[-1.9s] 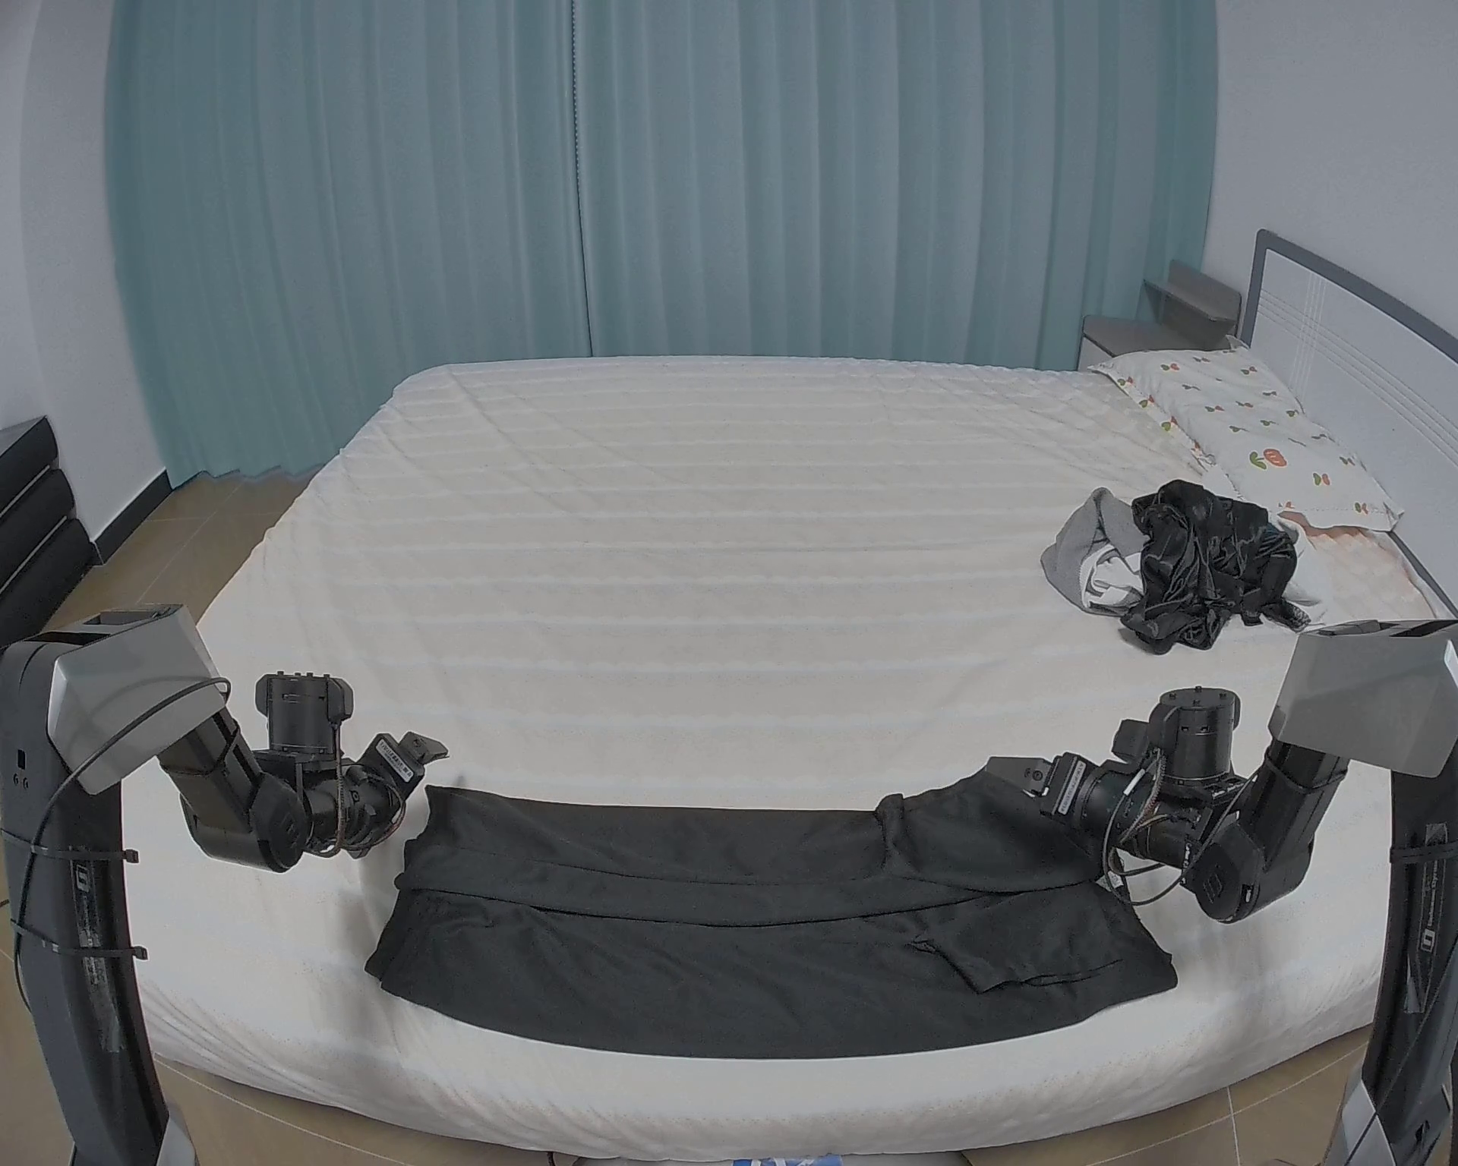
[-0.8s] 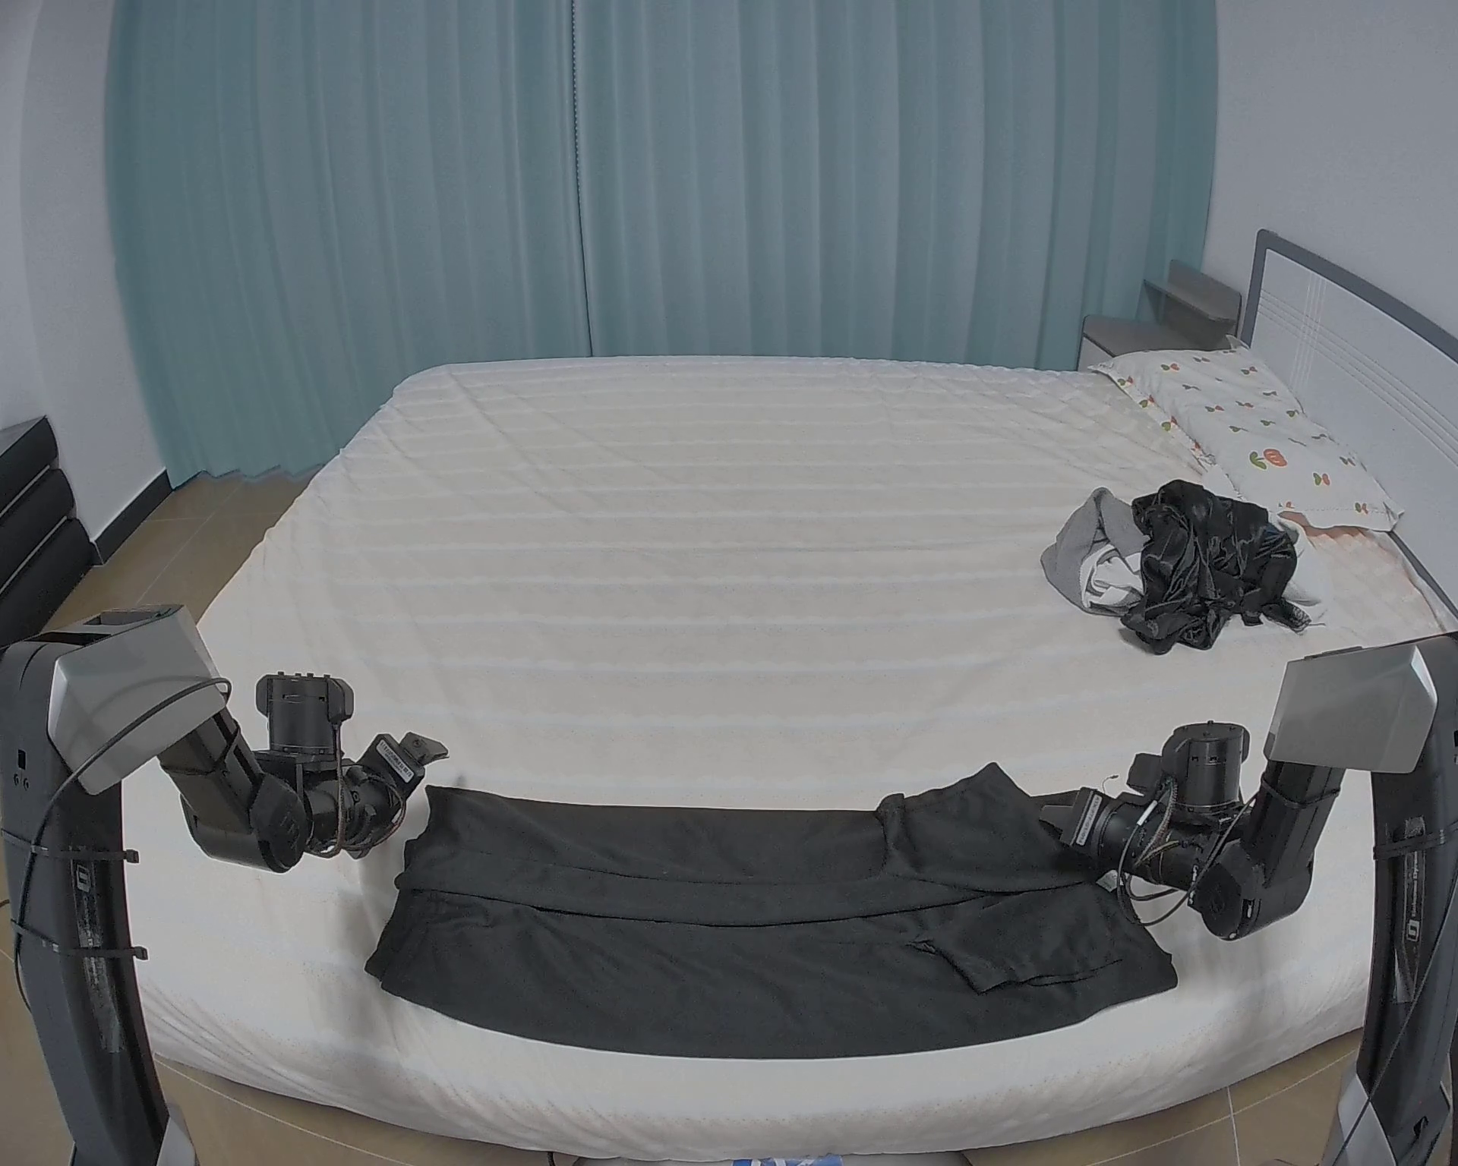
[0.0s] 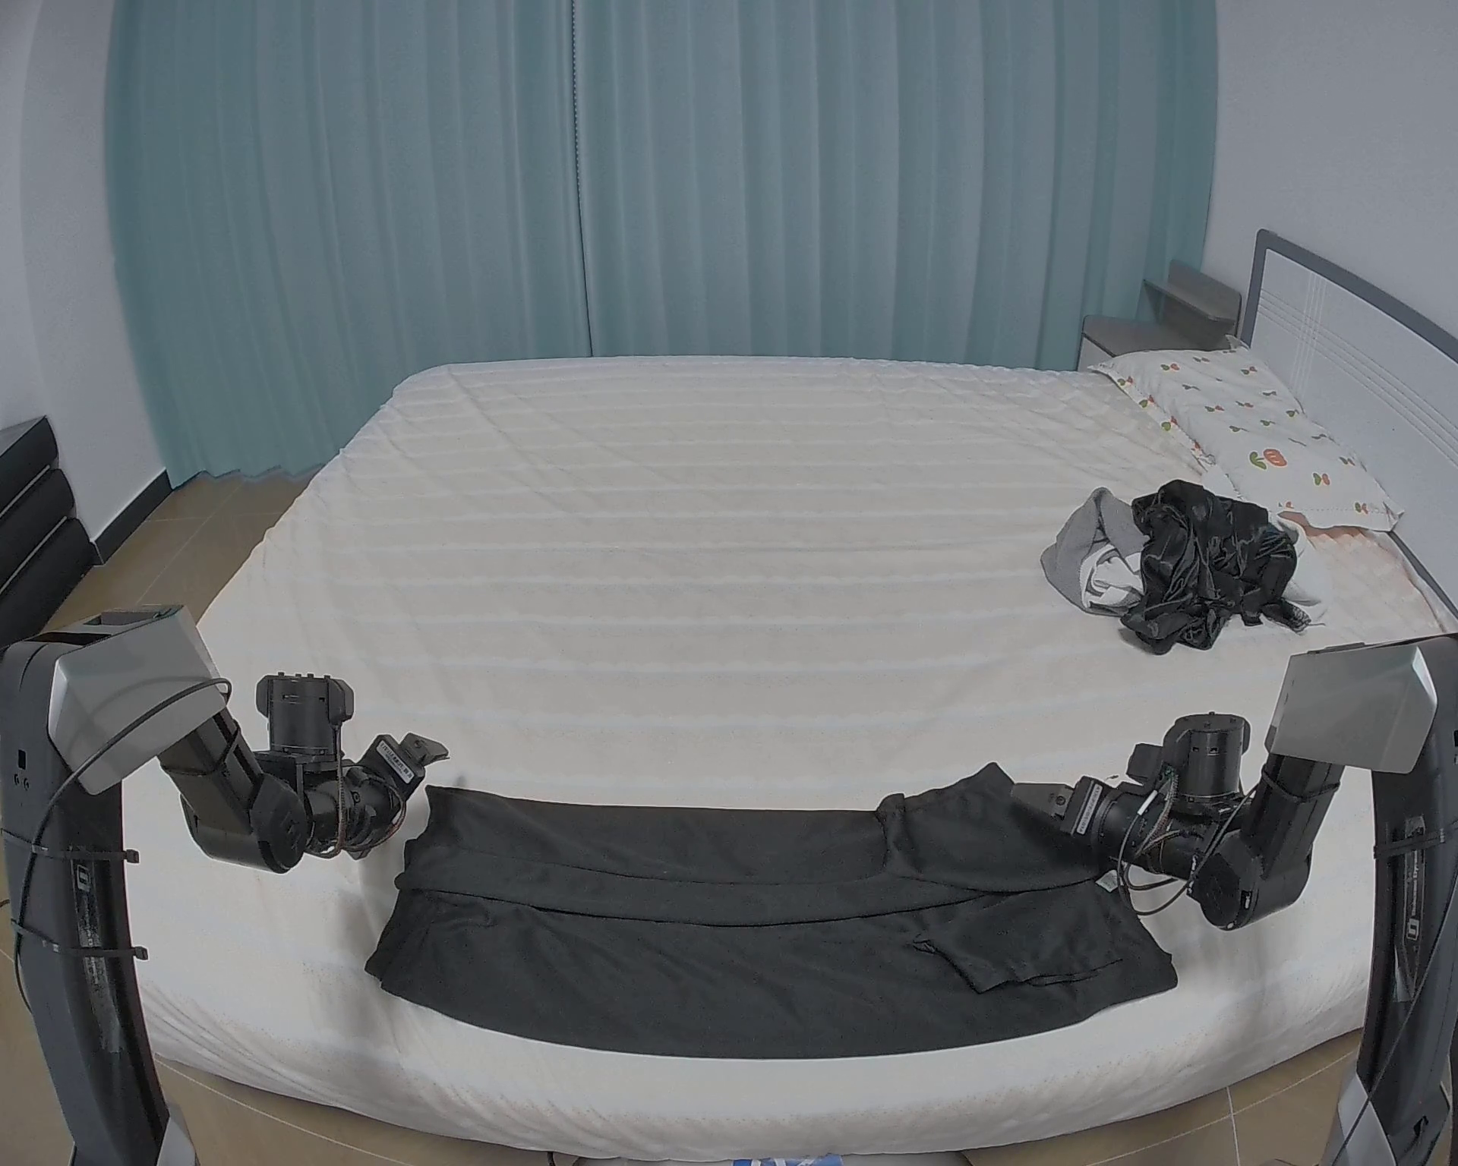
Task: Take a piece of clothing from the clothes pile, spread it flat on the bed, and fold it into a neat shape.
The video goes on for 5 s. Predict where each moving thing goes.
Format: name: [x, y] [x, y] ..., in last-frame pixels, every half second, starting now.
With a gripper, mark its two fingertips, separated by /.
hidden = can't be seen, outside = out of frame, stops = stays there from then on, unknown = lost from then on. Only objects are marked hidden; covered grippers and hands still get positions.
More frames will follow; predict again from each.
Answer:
robot's left gripper: [391, 820]/[443, 752] [391, 819]/[443, 752] [391, 820]/[443, 752] [391, 820]/[443, 752] [391, 820]/[443, 752] [391, 818]/[443, 750] [414, 804]/[470, 737] [424, 808]/[479, 749] [448, 785]/[451, 782] [434, 772]/[437, 769] [424, 790]/[445, 767]
robot's right gripper: [1012, 779]/[1071, 806] [1034, 805]/[1038, 807] [1060, 813]/[1063, 815] [1072, 839]/[1076, 840] [1078, 841]/[1081, 842] [1054, 798]/[1105, 831] [1089, 776]/[1133, 819] [1077, 777]/[1121, 818] [1092, 794]/[1105, 807] stops

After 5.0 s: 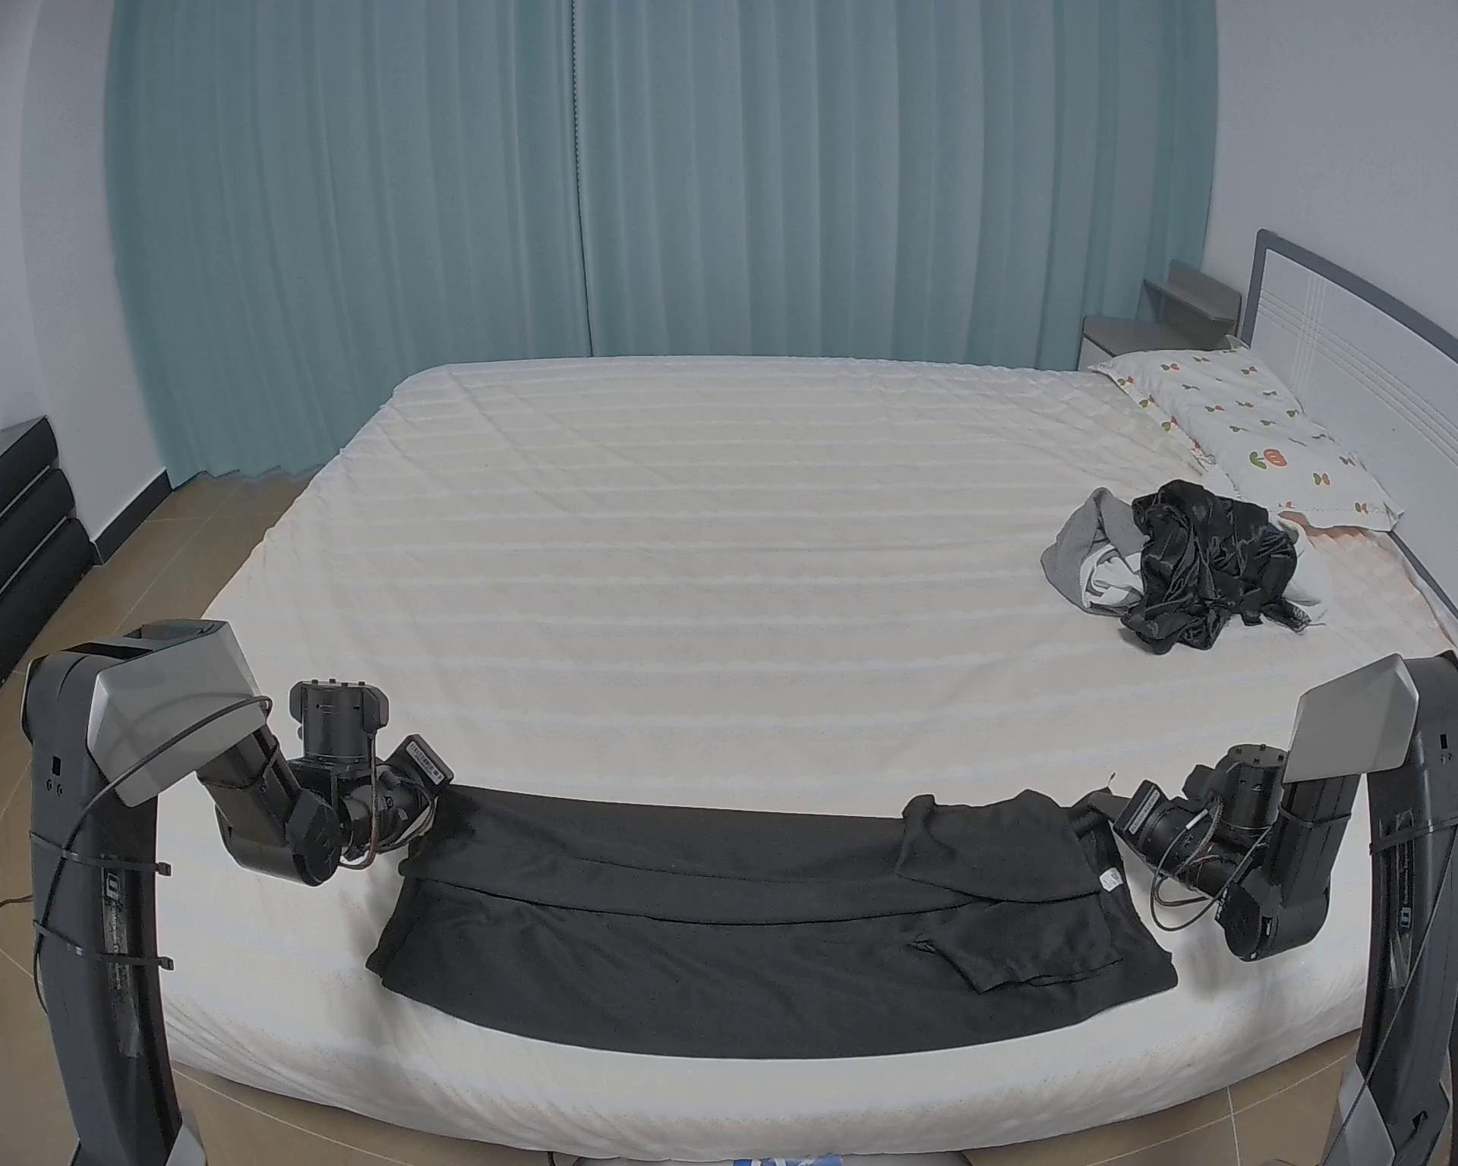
black garment: [772, 922] [772, 922] [772, 922] [772, 922] [772, 922] [772, 922] [772, 922] [772, 911] [771, 885] [771, 872] [759, 873]
robot's left gripper: [424, 790]/[445, 767] [411, 817]/[467, 756] [410, 838]/[478, 802] [419, 865]/[486, 843] [425, 864]/[493, 850] [454, 859]/[459, 857] [453, 853]/[459, 851] [453, 846]/[459, 844] [451, 825]/[456, 823] [463, 800]/[468, 797] [484, 792]/[490, 788]
robot's right gripper: [1095, 787]/[1111, 804] [1088, 777]/[1127, 826] stops

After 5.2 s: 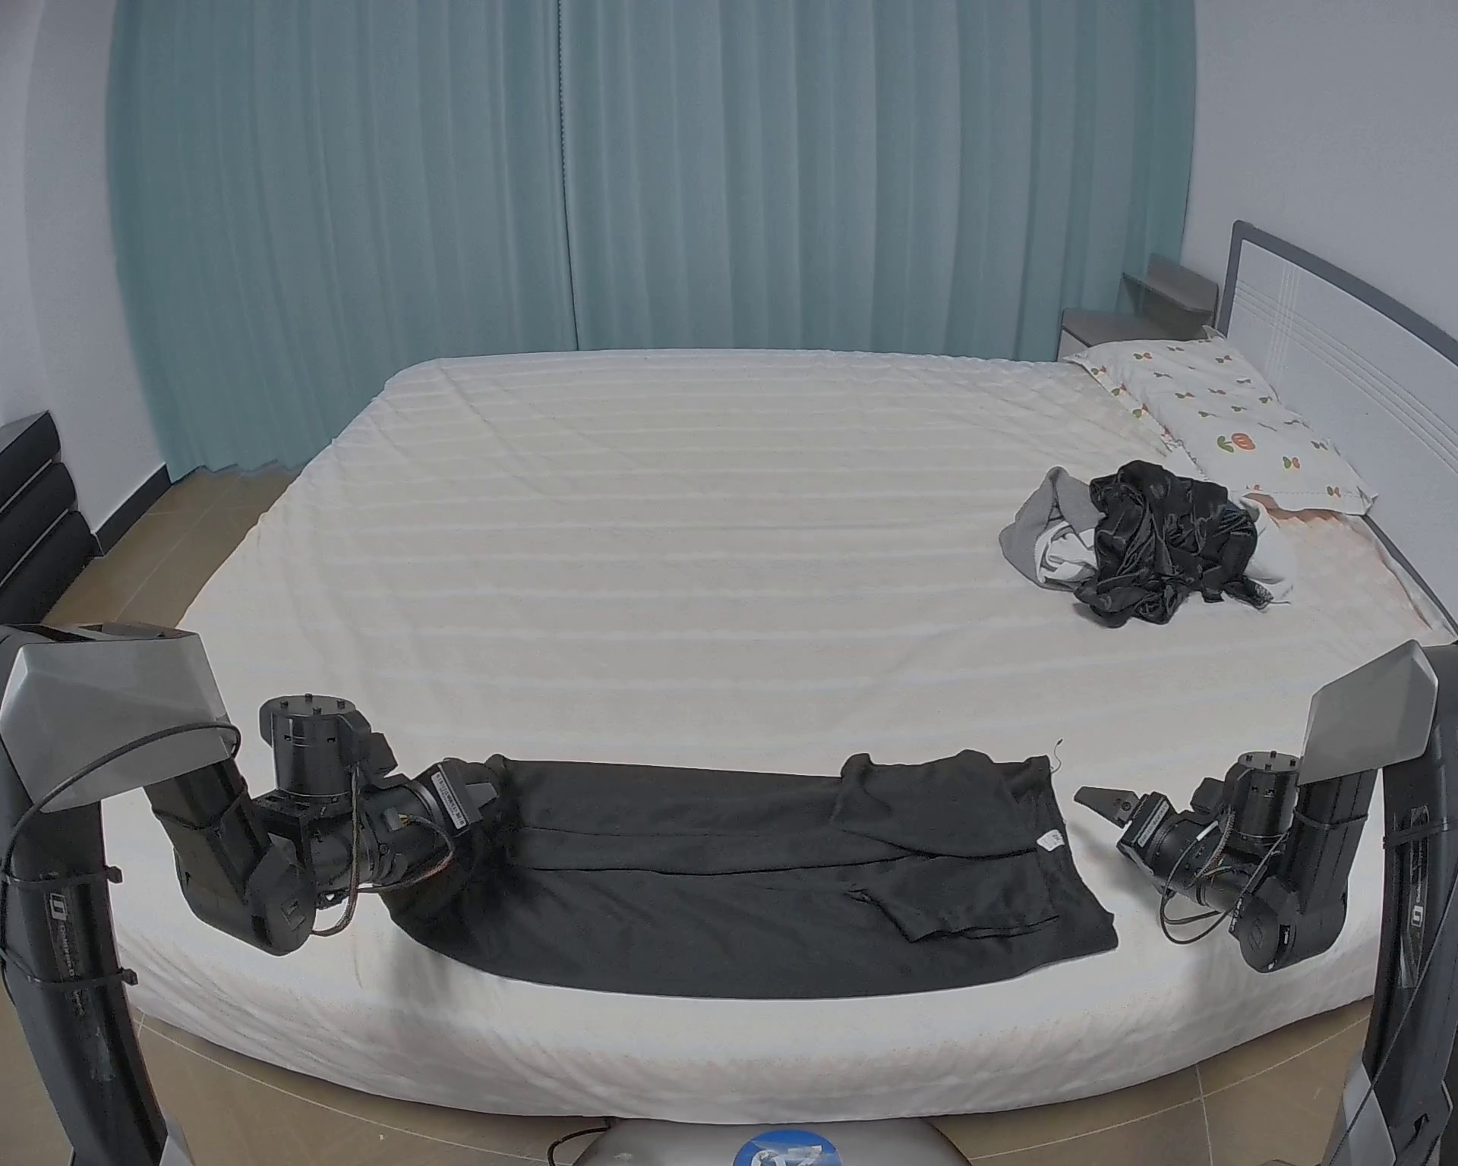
black garment: [745, 874] [686, 877] [640, 884] [614, 888] [588, 892] [568, 892] [574, 875] [593, 861] [664, 864] [757, 865] [852, 865]
robot's left gripper: [490, 793]/[496, 789] [518, 802]/[524, 798] [600, 778]/[607, 772] [664, 778]/[671, 772] [669, 807]/[704, 770] [645, 823]/[707, 726] [530, 835]/[573, 732] [473, 825]/[507, 720] [440, 805]/[466, 699] [437, 797]/[461, 691] [441, 806]/[466, 702]
robot's right gripper: [1086, 787]/[1126, 837] [1081, 794]/[1121, 844] [1075, 801]/[1116, 850] [1074, 804]/[1115, 852] [1073, 806]/[1114, 854] [1073, 807]/[1114, 855] [1074, 806]/[1115, 854] [1062, 792]/[1104, 842] [1037, 782]/[1082, 833] [969, 803]/[1022, 850] [938, 828]/[993, 874]

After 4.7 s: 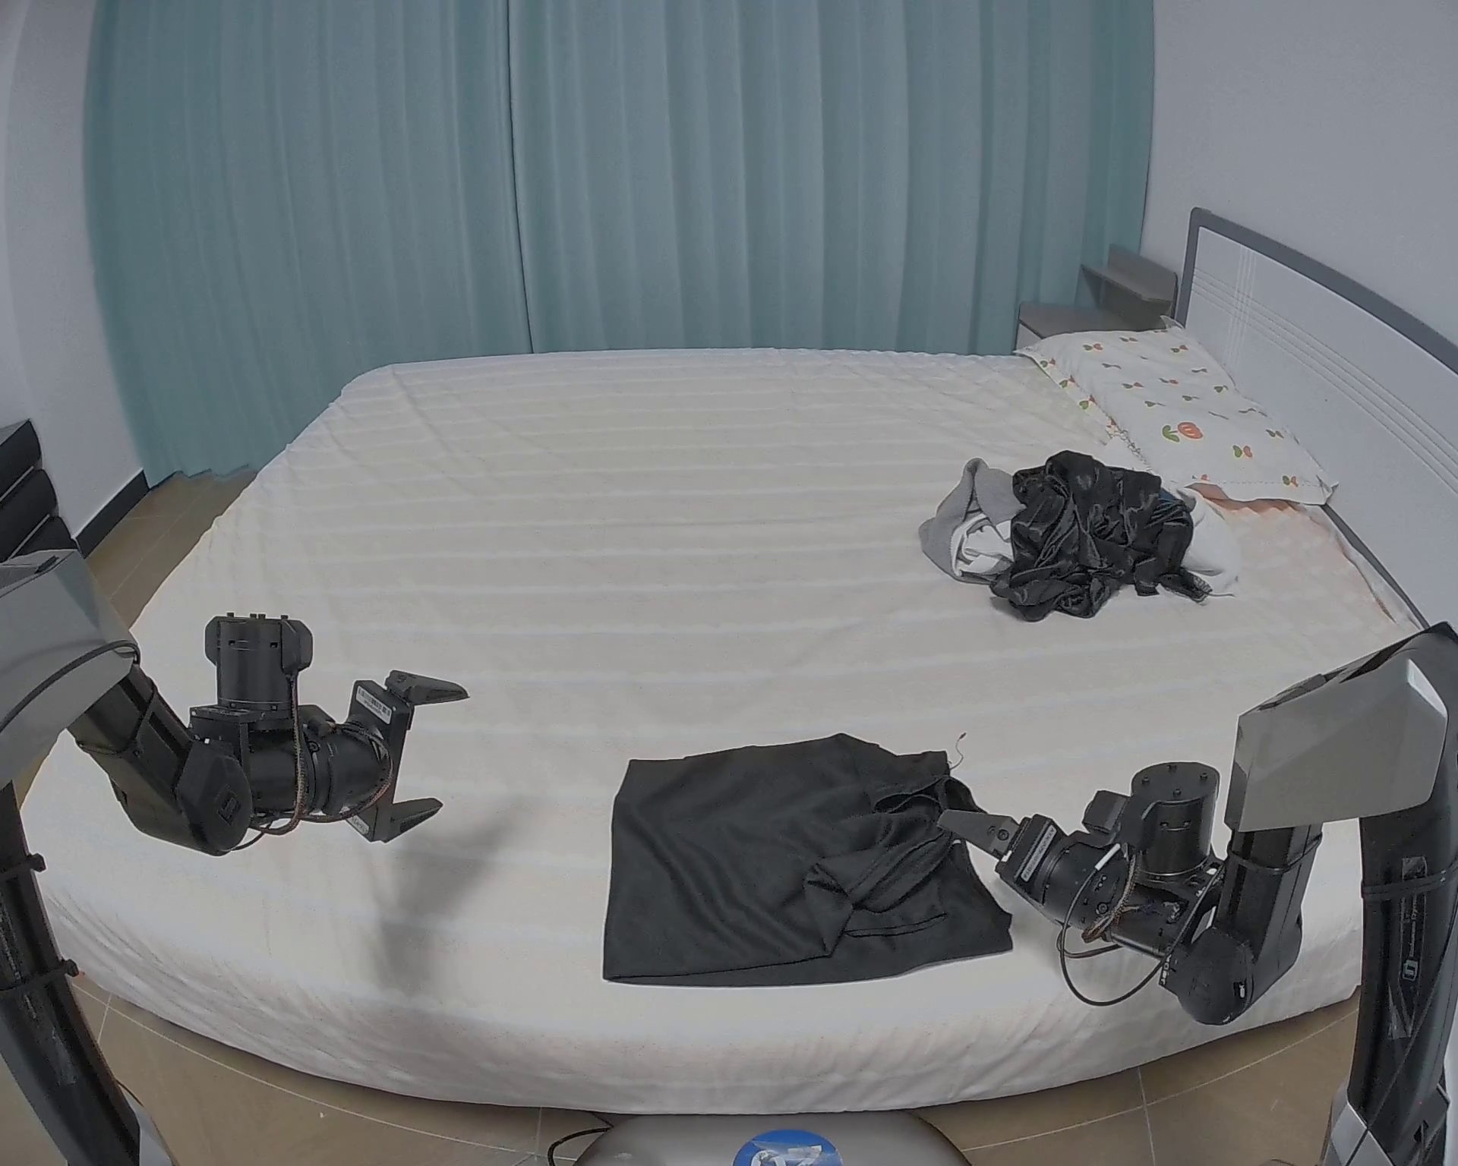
black garment: [800, 865] [886, 865] [888, 872] [891, 874] [895, 874] [898, 875] [900, 876] [903, 900] stops
robot's left gripper: [438, 799]/[463, 694] [442, 804]/[468, 701] [444, 810]/[469, 707] [444, 810]/[469, 708] [444, 814]/[469, 711] [445, 814]/[471, 712] [445, 816]/[471, 714] [445, 818]/[474, 718] stops
robot's right gripper: [946, 812]/[1000, 860] [936, 835]/[992, 881] [942, 846]/[998, 891] [983, 869]/[986, 872] [1049, 872]/[1053, 874] [1085, 894]/[1089, 895] [1069, 850]/[1130, 875] [1004, 786]/[1054, 831] [944, 826]/[999, 865] [984, 771]/[1032, 817] [1032, 734]/[1072, 787]

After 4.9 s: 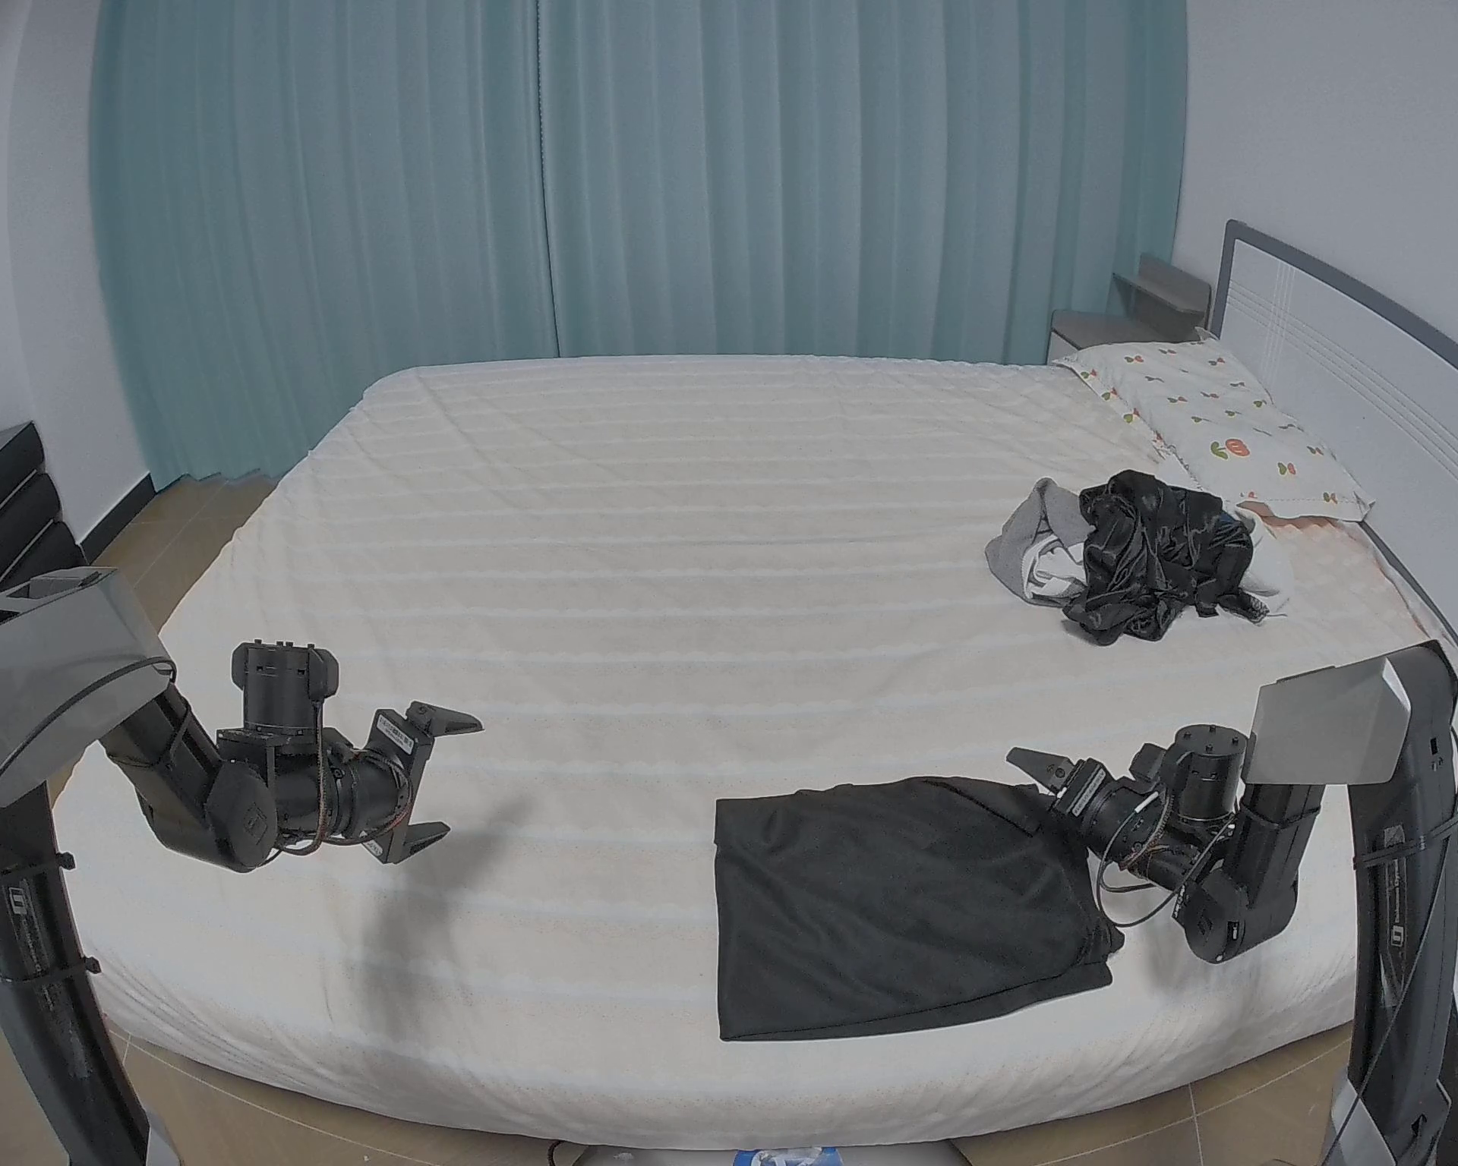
black garment: [907, 906] [907, 906] [906, 905] [904, 902] [904, 901] [905, 900] [906, 900] [909, 900] [911, 902] [906, 873] [902, 852]
robot's right gripper: [1023, 742]/[1065, 792] [1036, 735]/[1075, 791] [956, 769]/[1003, 817] [1002, 712]/[1042, 769] [1040, 714]/[1080, 766] [1026, 748]/[1066, 789] [1065, 759]/[1067, 762] [1085, 752]/[1087, 755] [1067, 751]/[1107, 802] [1075, 819]/[1110, 857] [1065, 830]/[1101, 865]

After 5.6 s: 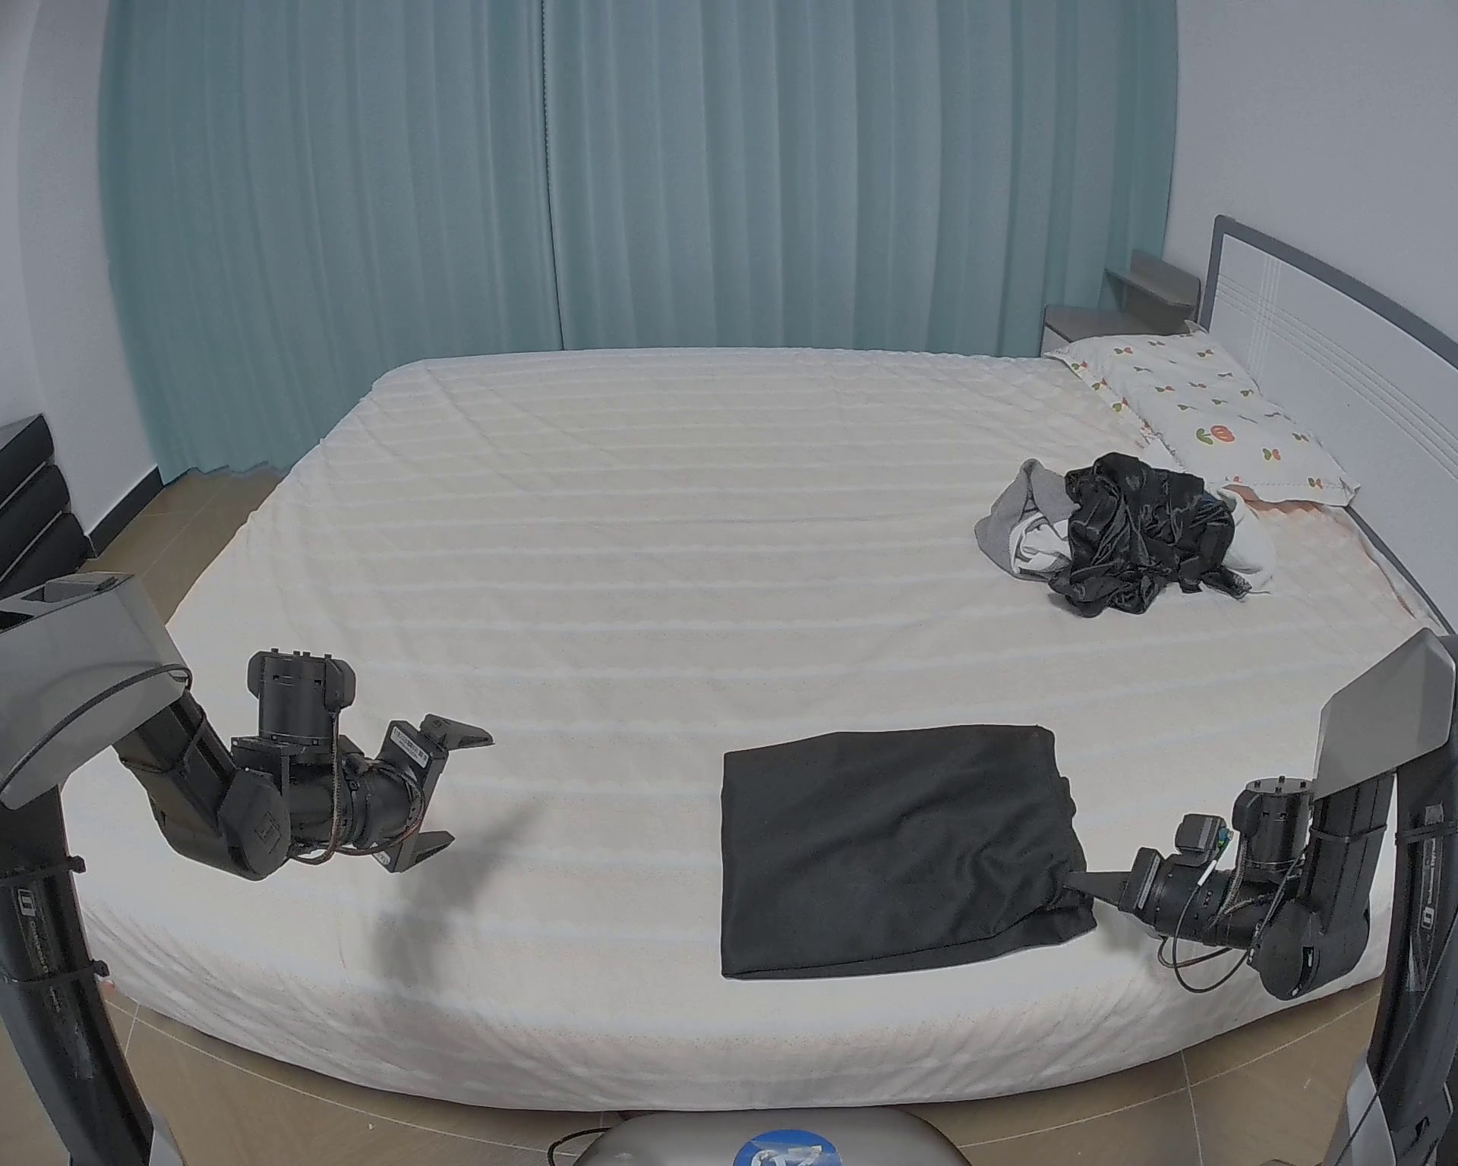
black garment: [900, 852] [904, 854] [908, 855] [911, 873] [917, 914] [918, 922] [922, 922] [923, 922] [917, 891] [914, 871] [914, 868]
robot's right gripper: [1074, 873]/[1076, 875] [1103, 870]/[1105, 872] [1100, 886]/[1110, 890] [1096, 796]/[1131, 836] [1047, 764]/[1087, 809] [1064, 786]/[1066, 789] [1080, 780]/[1082, 783] [1062, 764]/[1099, 813] [1068, 796]/[1109, 838] [1039, 814]/[1084, 848] [1033, 820]/[1055, 834]

